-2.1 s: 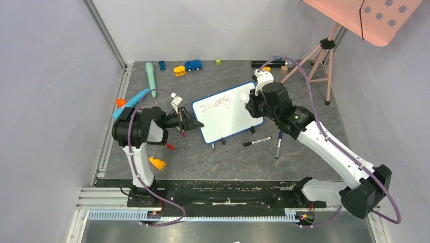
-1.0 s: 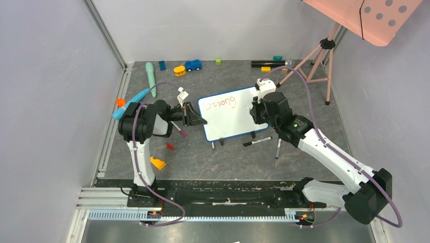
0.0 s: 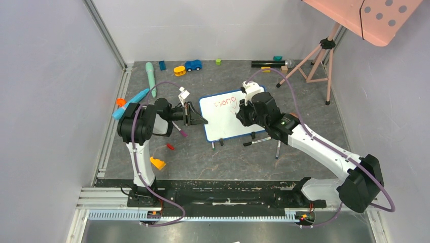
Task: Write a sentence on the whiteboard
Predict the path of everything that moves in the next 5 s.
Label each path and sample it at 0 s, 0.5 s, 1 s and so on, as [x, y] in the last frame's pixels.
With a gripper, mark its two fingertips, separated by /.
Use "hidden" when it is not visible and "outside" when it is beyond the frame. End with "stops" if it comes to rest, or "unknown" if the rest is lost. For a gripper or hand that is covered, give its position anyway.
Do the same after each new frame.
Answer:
red marker with white barrel: [241, 115] [240, 114] [239, 113] [238, 112] [236, 112] [234, 114] [230, 115] [227, 115] stops
robot's right gripper: [238, 115]/[239, 114] [235, 114]/[236, 114] [236, 113]/[236, 113] [235, 113]/[236, 113] [234, 113]/[235, 113] [232, 116]/[233, 115] [227, 118]/[228, 118] [224, 117]/[225, 116] stops

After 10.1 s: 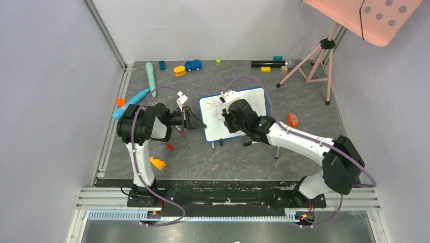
red marker with white barrel: [227, 120] [228, 119] [228, 114] [229, 113] [229, 114] [231, 120] [232, 119] [232, 117] stops
robot's right gripper: [227, 122]/[228, 122] [227, 120]/[228, 120] [226, 115]/[227, 114] [228, 113]/[229, 113] [228, 115]/[229, 114] [231, 121]/[232, 121] [231, 120]/[232, 120] [231, 118]/[232, 117] stops

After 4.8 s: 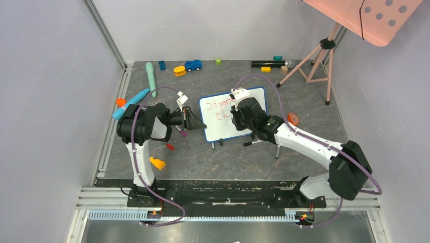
red marker with white barrel: [235, 118] [236, 116] [236, 115] [237, 114] [238, 114] [239, 115] [239, 113] stops
robot's right gripper: [234, 120]/[235, 119] [235, 117]/[236, 116] [235, 117]/[236, 117] [236, 115]/[237, 114] [237, 116]/[238, 116] [237, 118]/[238, 118] [238, 115]/[239, 114] stops

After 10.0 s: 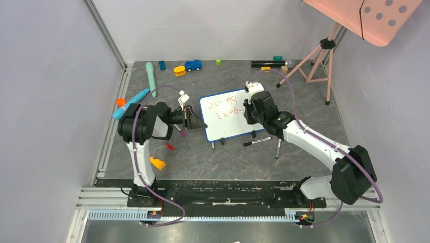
red marker with white barrel: [249, 112] [250, 108] [250, 109] [251, 111] [253, 110] [254, 108] stops
robot's right gripper: [246, 114]/[247, 114] [248, 110]/[249, 110] [248, 109]/[249, 109] [249, 113]/[250, 113] [249, 112]/[250, 112] [251, 109]/[252, 108] stops

